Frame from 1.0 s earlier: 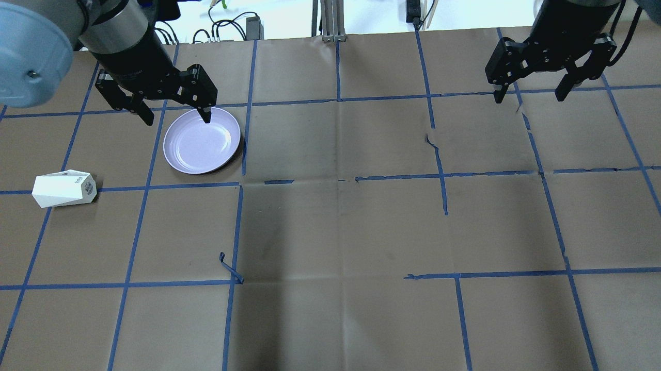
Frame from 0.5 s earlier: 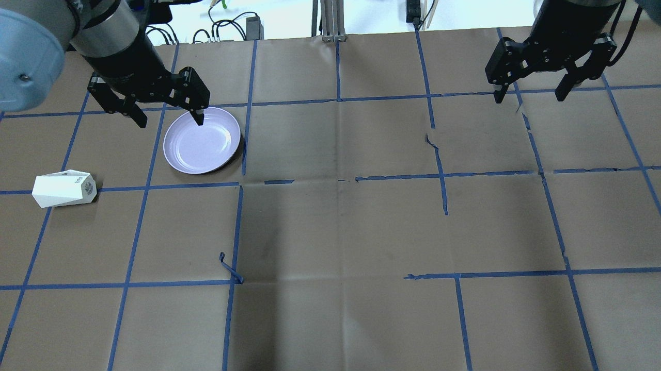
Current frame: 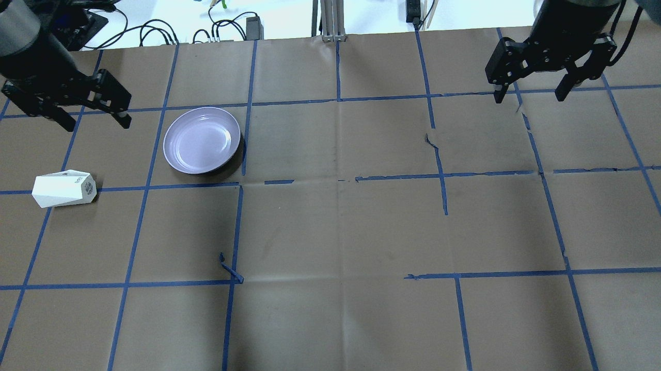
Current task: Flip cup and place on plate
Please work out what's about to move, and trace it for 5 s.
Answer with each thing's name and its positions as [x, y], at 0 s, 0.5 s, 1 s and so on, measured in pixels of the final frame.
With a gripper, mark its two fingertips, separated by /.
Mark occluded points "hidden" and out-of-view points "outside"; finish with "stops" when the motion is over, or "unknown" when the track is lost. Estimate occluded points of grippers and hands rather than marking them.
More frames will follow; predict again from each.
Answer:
white faceted cup: [65, 189] [65, 189] [65, 189] [65, 189] [65, 189] [65, 189] [65, 188] [60, 186] [68, 167] [80, 142] [91, 117]
robot's left gripper: [74, 128]/[125, 125] outside/[43, 132] outside outside/[0, 174] [12, 188]/[26, 178] [33, 193]/[44, 185] [49, 192]/[56, 185] [56, 189]/[58, 187] [47, 175]/[48, 174] [56, 144]/[58, 144] [85, 120]/[88, 120]

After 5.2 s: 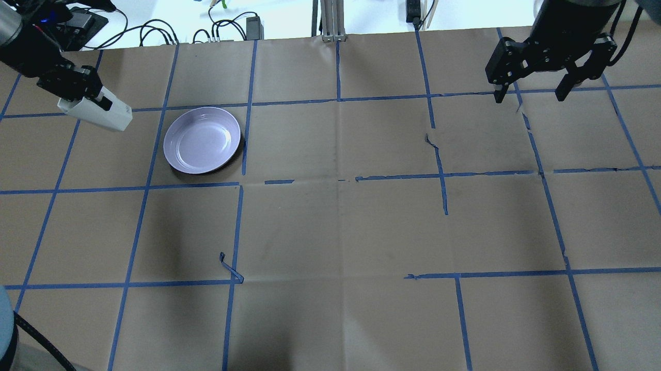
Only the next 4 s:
white faceted cup: [96, 107] [150, 98] [187, 119] [192, 130] stops
robot's left gripper: [107, 109]/[110, 109] [182, 98]/[185, 98] [202, 123]/[205, 124] [210, 138]/[212, 139] [202, 141]/[211, 145] [192, 123]/[220, 135] [186, 109]/[224, 115] [181, 105]/[227, 107] [163, 124]/[215, 125]

